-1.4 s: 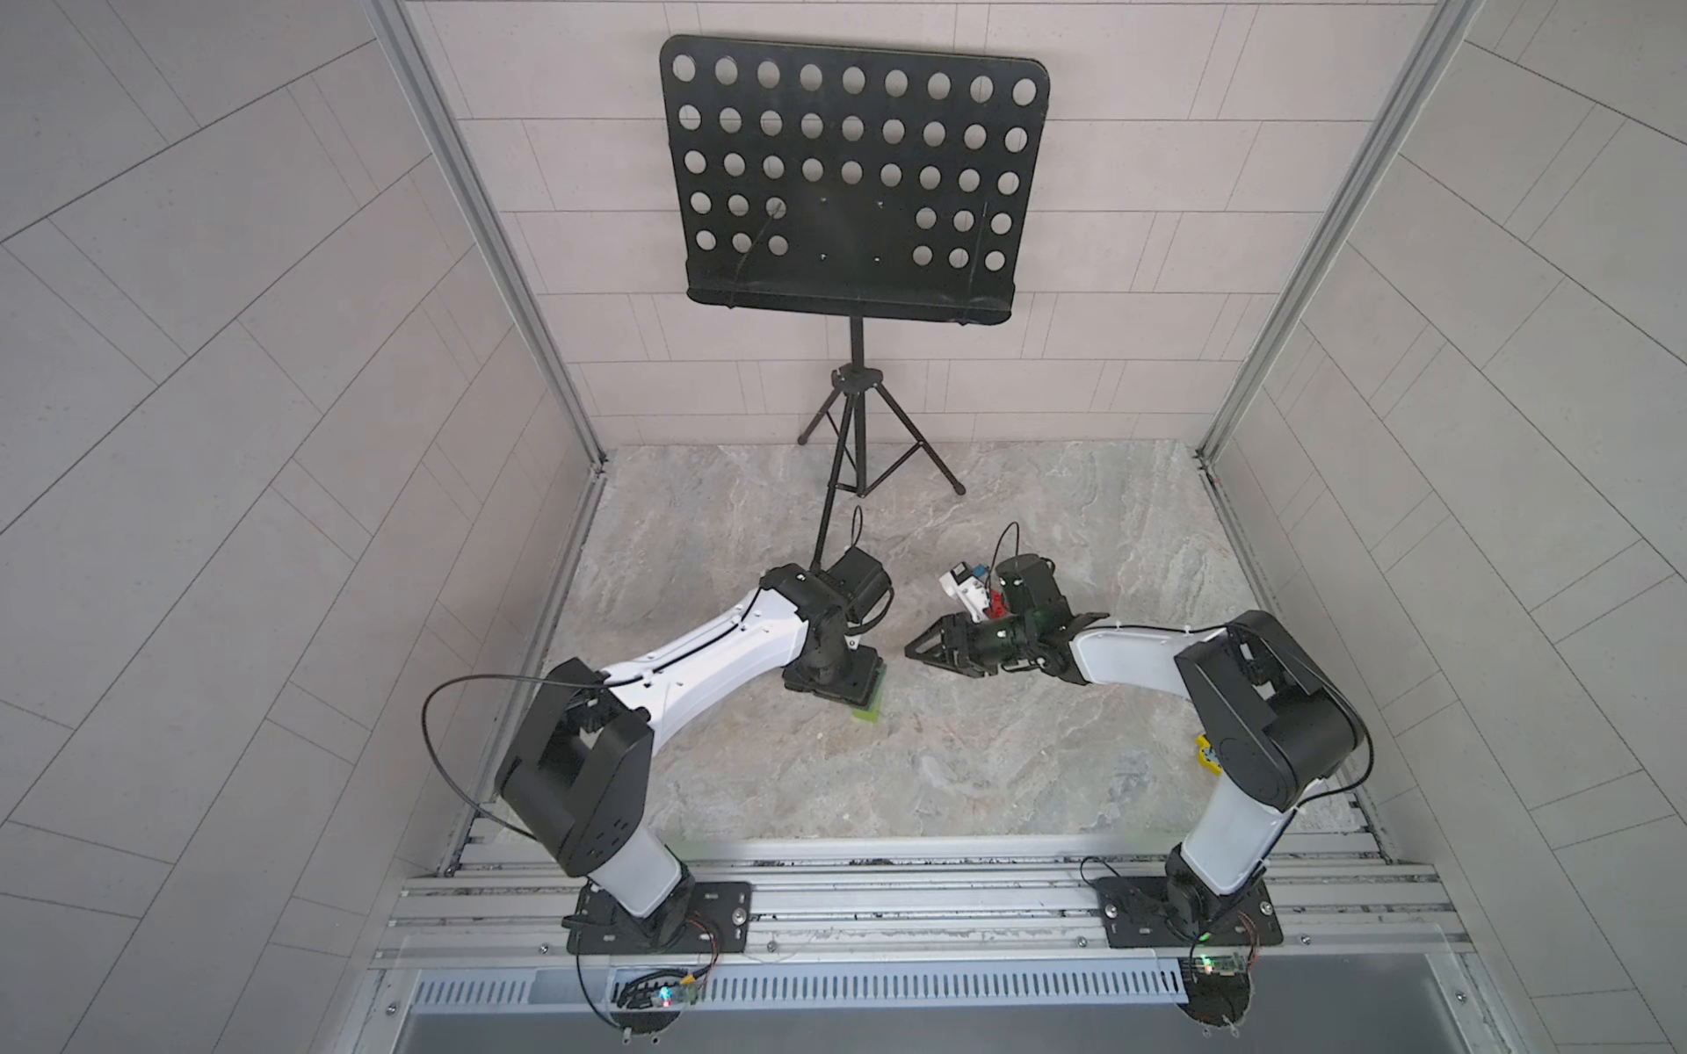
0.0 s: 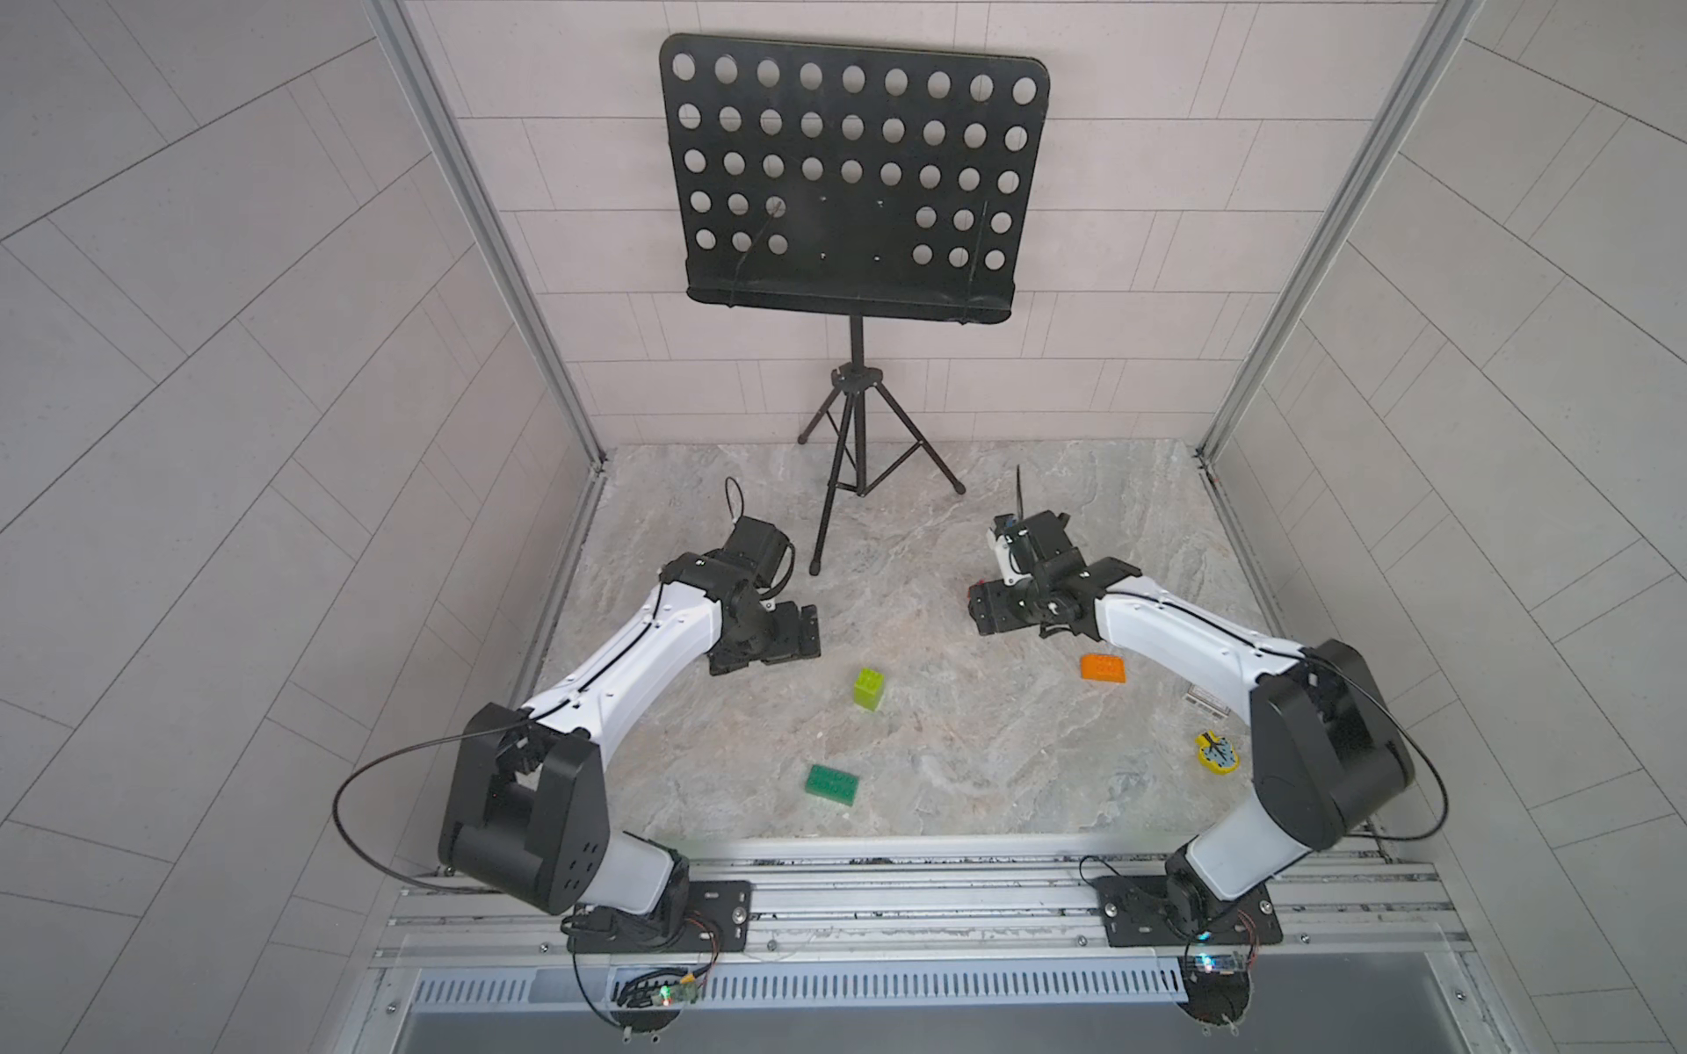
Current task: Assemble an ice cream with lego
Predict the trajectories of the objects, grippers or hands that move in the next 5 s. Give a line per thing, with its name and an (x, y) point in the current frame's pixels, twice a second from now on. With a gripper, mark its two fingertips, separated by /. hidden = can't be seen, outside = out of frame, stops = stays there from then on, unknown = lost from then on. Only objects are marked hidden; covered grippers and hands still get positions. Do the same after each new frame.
red lego brick: hidden hidden (1004, 646) (978, 661) (946, 664) stops
left gripper: (814, 653)/(812, 611) (811, 651)/(806, 608) (808, 649)/(801, 605) (808, 649)/(800, 604) (827, 658)/(823, 612) (870, 663)/(903, 633) (900, 656)/(975, 654) (915, 661)/(977, 662) (924, 664)/(973, 667) (928, 666)/(967, 668) (919, 662)/(950, 666)
right gripper: (975, 601)/(983, 630) (981, 619)/(999, 634) (986, 638)/(1014, 639) (957, 659)/(1006, 665) (950, 638)/(999, 656) (1017, 618)/(1043, 639) (1055, 633)/(1080, 660) (1051, 630)/(1077, 658) (1049, 628)/(1075, 655) (1047, 625)/(1074, 651) (1034, 619)/(1059, 645)

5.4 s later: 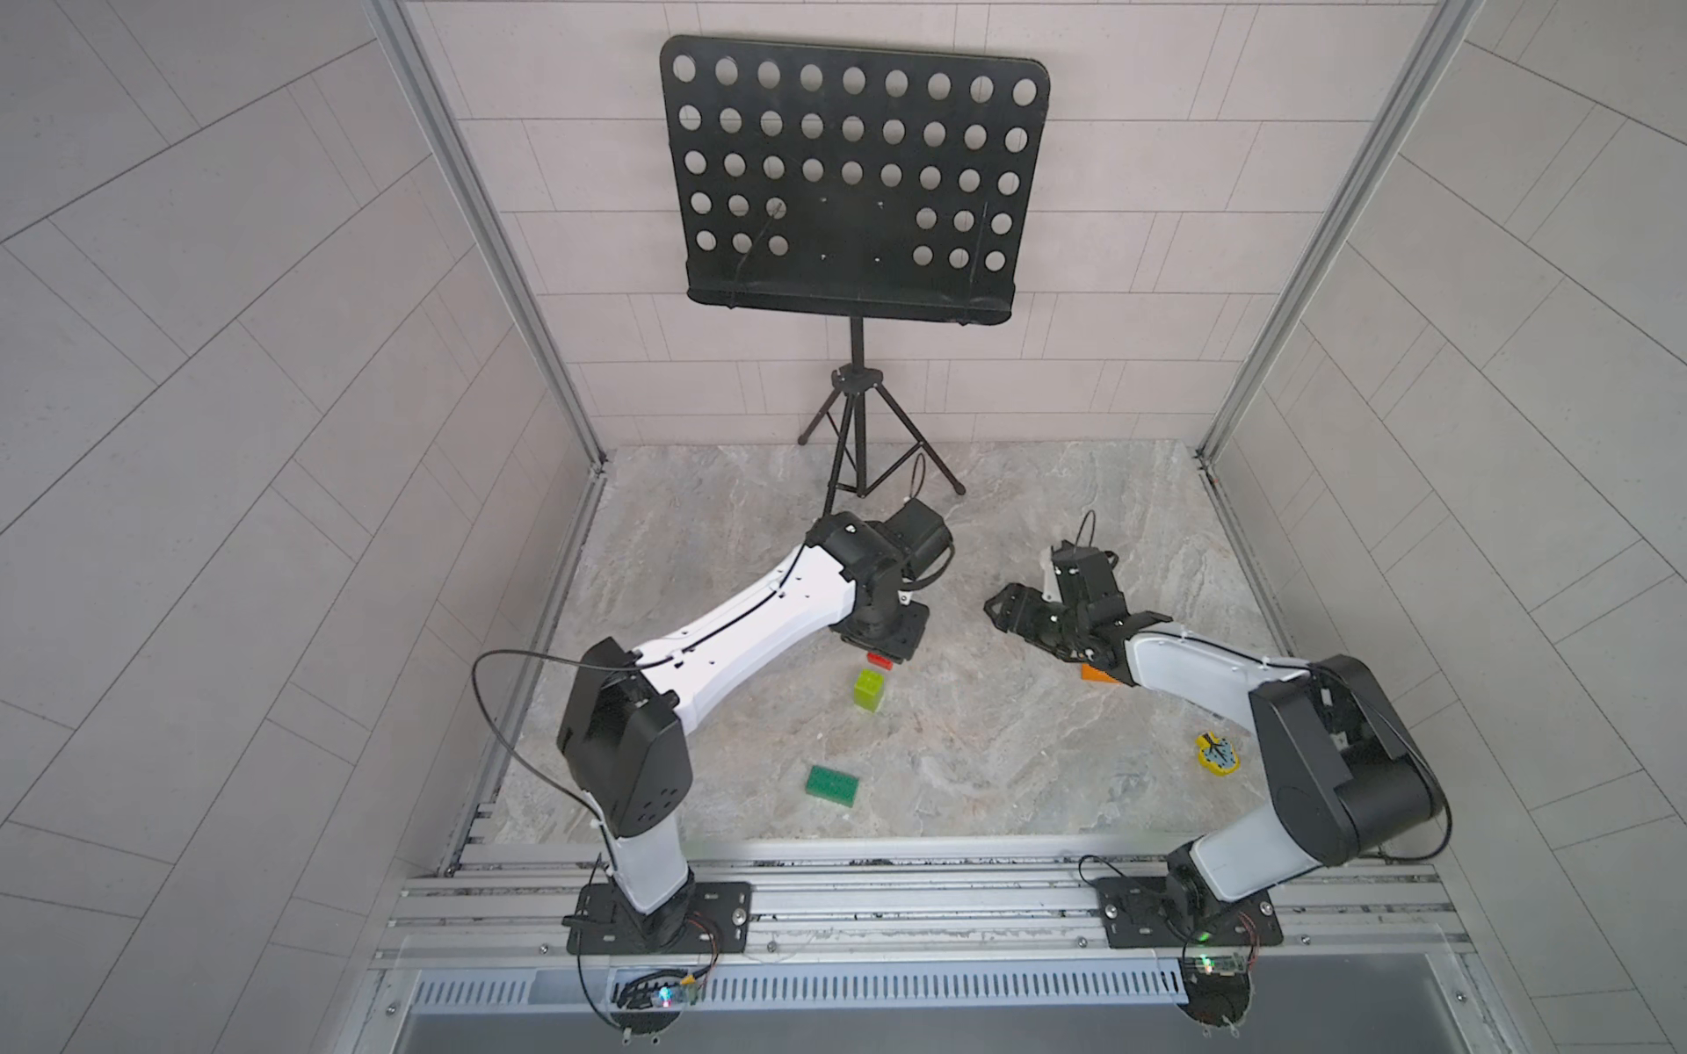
red lego brick: (886, 648) (865, 680) stops
left gripper: (873, 643)/(902, 653) (851, 672)/(880, 685) stops
right gripper: (986, 606)/(1004, 630) (936, 617)/(954, 635) (926, 622)/(944, 640) (917, 628)/(933, 644) (907, 635)/(923, 651) (894, 648)/(912, 664) (889, 654)/(906, 670) stops

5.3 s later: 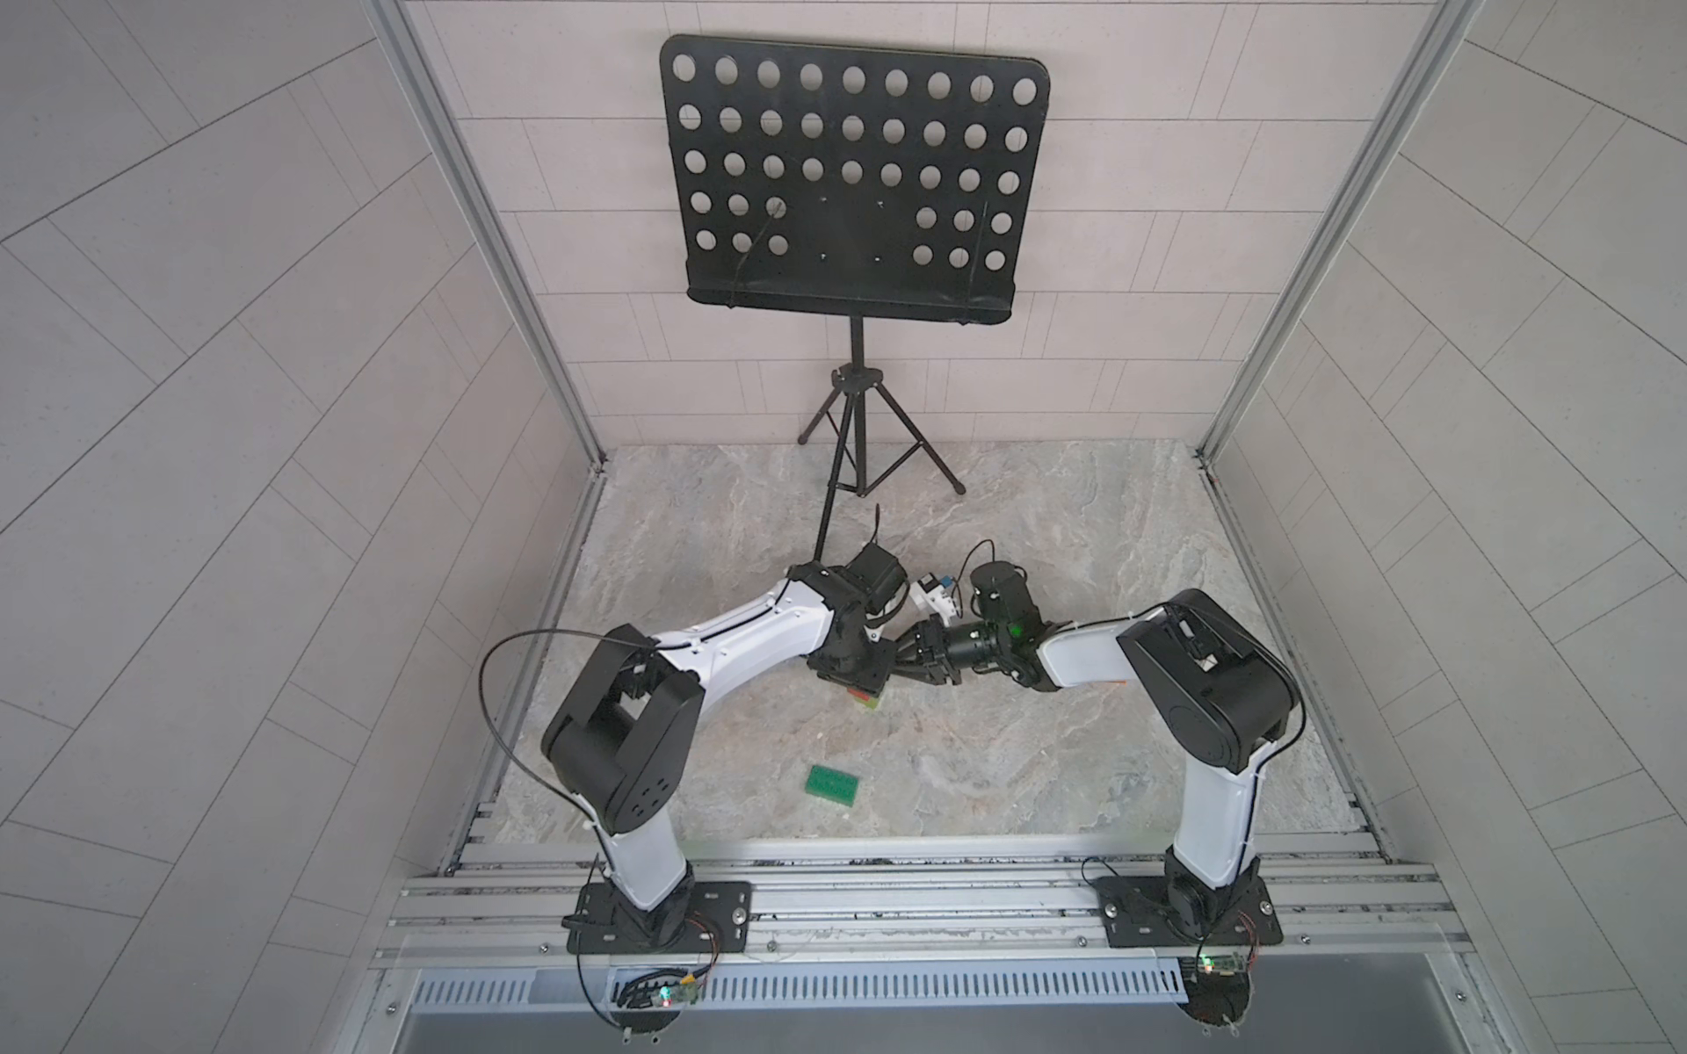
left gripper: (849, 680)/(878, 690) (846, 661)/(873, 669) (841, 672)/(867, 677) (844, 672)/(870, 679) (847, 672)/(874, 680) (851, 678)/(875, 674) (843, 708)/(854, 663) (814, 783)/(854, 726) (792, 821)/(853, 759) (783, 805)/(850, 746) (786, 807)/(853, 746)
right gripper: (878, 656)/(894, 672) (875, 656)/(886, 669) (875, 656)/(888, 669) (881, 656)/(900, 674) (889, 654)/(913, 674) (904, 645)/(931, 661) (916, 641)/(945, 660) stops

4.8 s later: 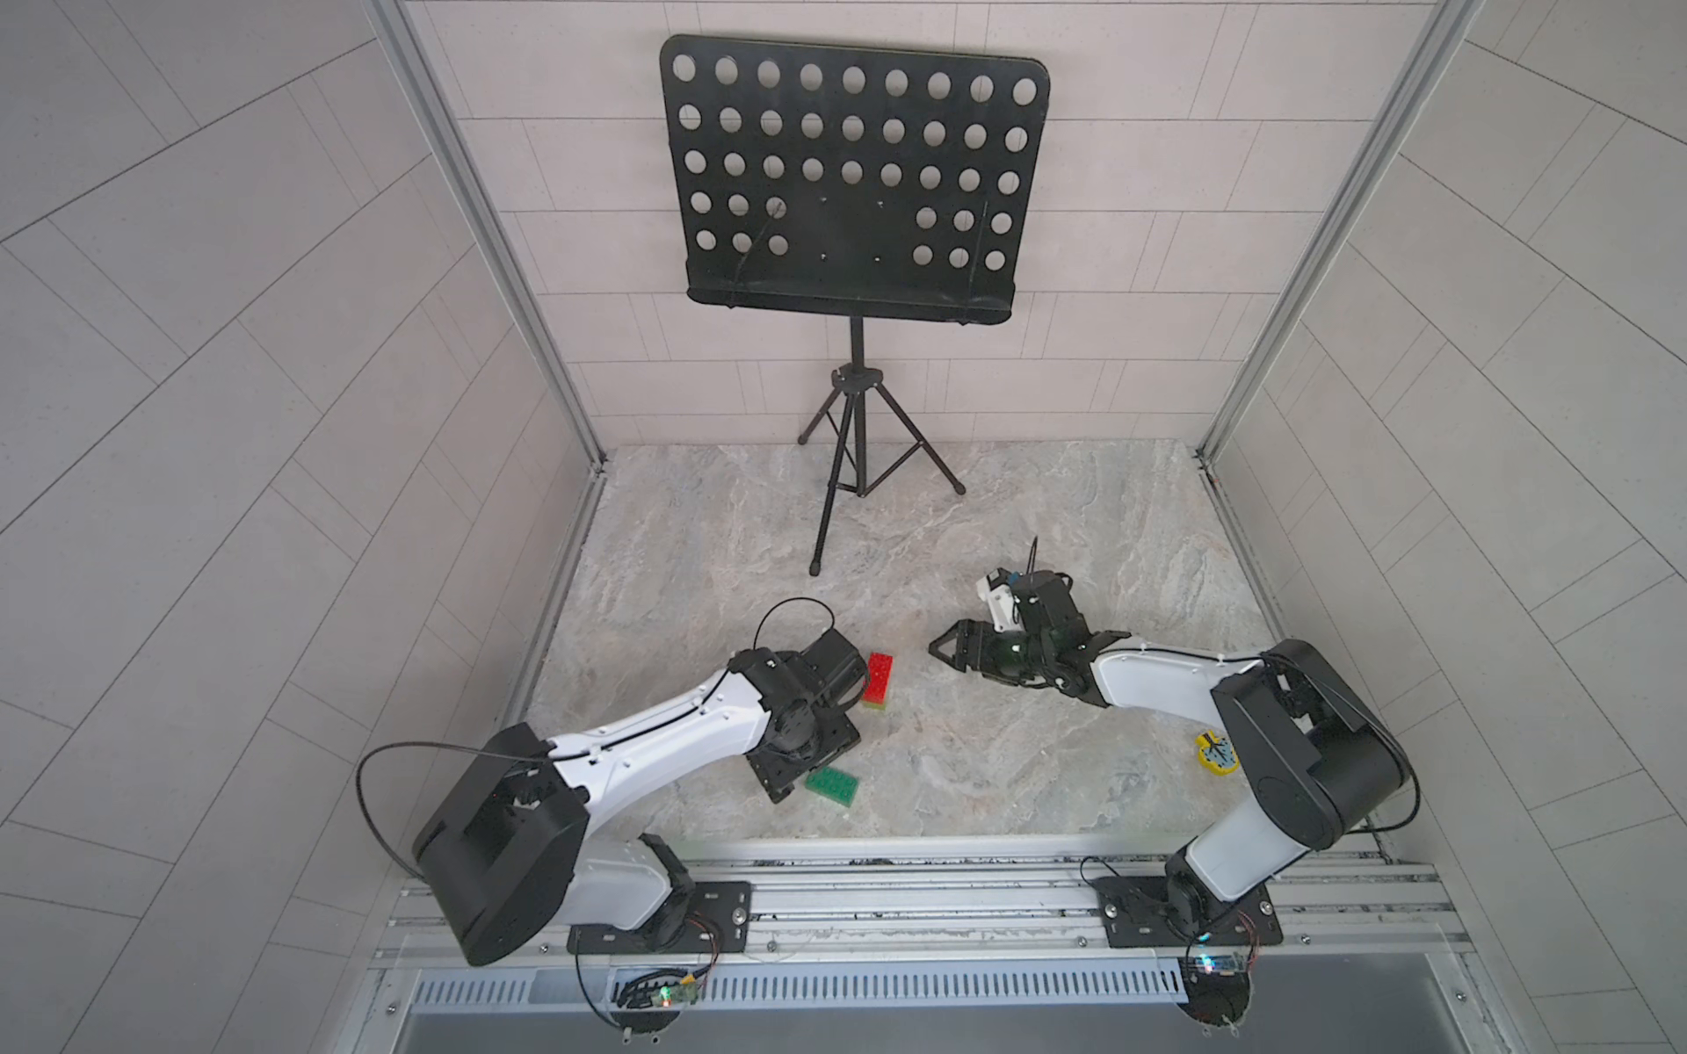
dark green lego brick: (830, 783) (830, 783) (830, 788) (840, 731) (849, 675) (863, 676) stops
left gripper: (778, 796)/(849, 738) (799, 825)/(859, 759) (822, 806)/(841, 775) (828, 739)/(853, 726) (833, 672)/(865, 677) (848, 672)/(879, 677) stops

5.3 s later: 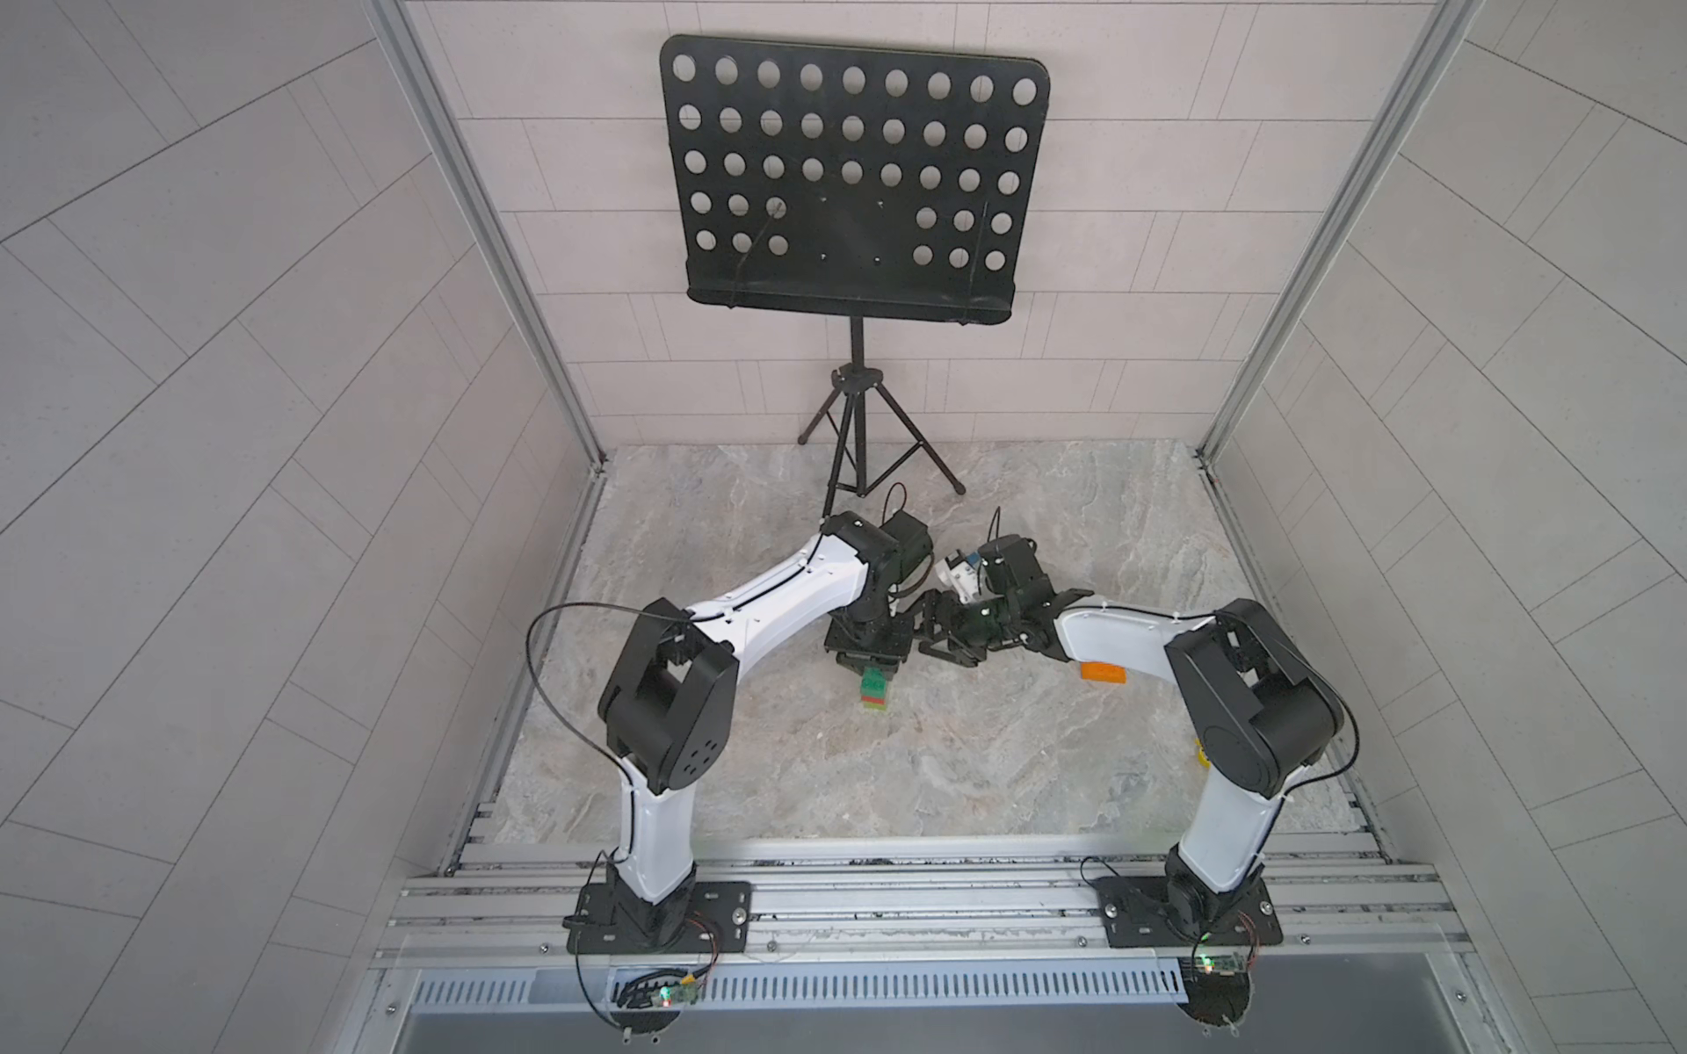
lime lego brick: (873, 688) (873, 688) (873, 688) (874, 689) (876, 690) (878, 690) (878, 693) (878, 693) (878, 693) (868, 706) (858, 720)
right gripper: (902, 624)/(920, 651) (899, 624)/(917, 651) (886, 629)/(906, 653) (876, 632)/(897, 656) (874, 634)/(894, 658) (895, 628)/(911, 651) (874, 637)/(892, 661) (862, 643)/(883, 664) (862, 648)/(883, 664) (871, 647)/(891, 665) (880, 646)/(899, 666)

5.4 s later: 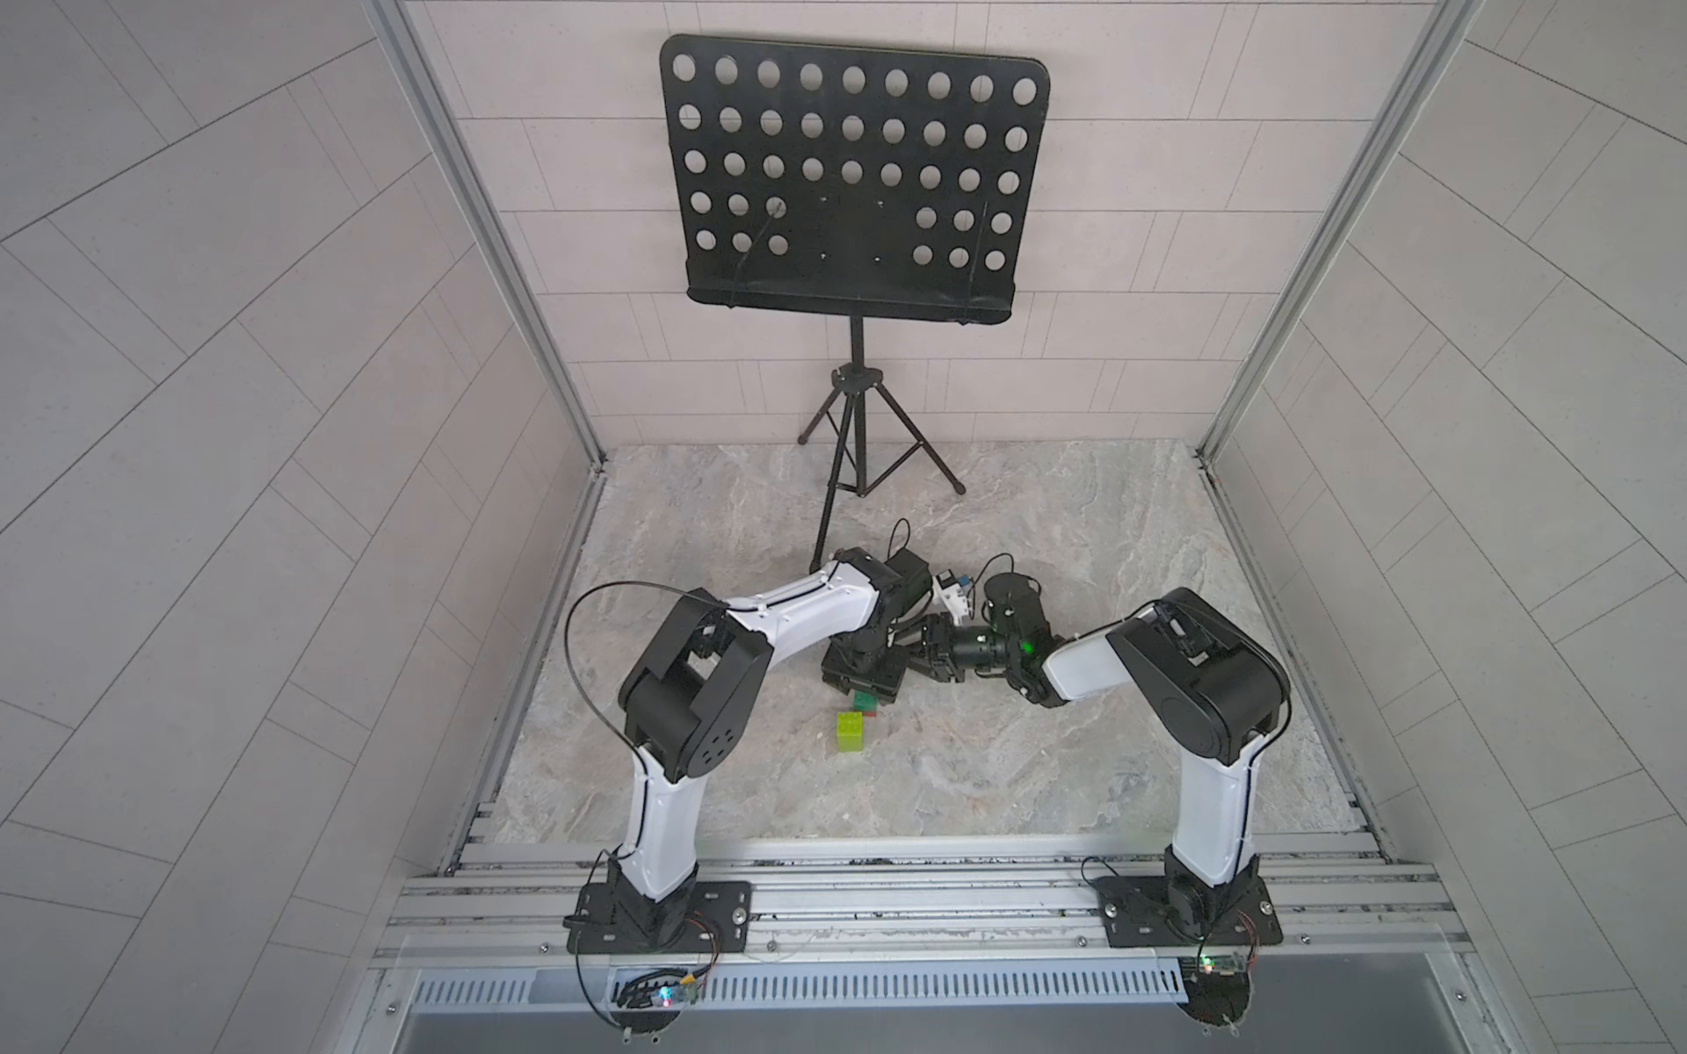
red lego brick: (867, 696) (867, 696) (867, 696) (867, 696) (865, 698) (854, 710) stops
dark green lego brick: (867, 688) (865, 690) (866, 690) (867, 690) (865, 693) (854, 704) stops
left gripper: (851, 688)/(883, 696) (840, 672)/(887, 680) (841, 675)/(891, 682) (845, 681)/(892, 688) (849, 690)/(883, 693) (838, 702)/(871, 704) stops

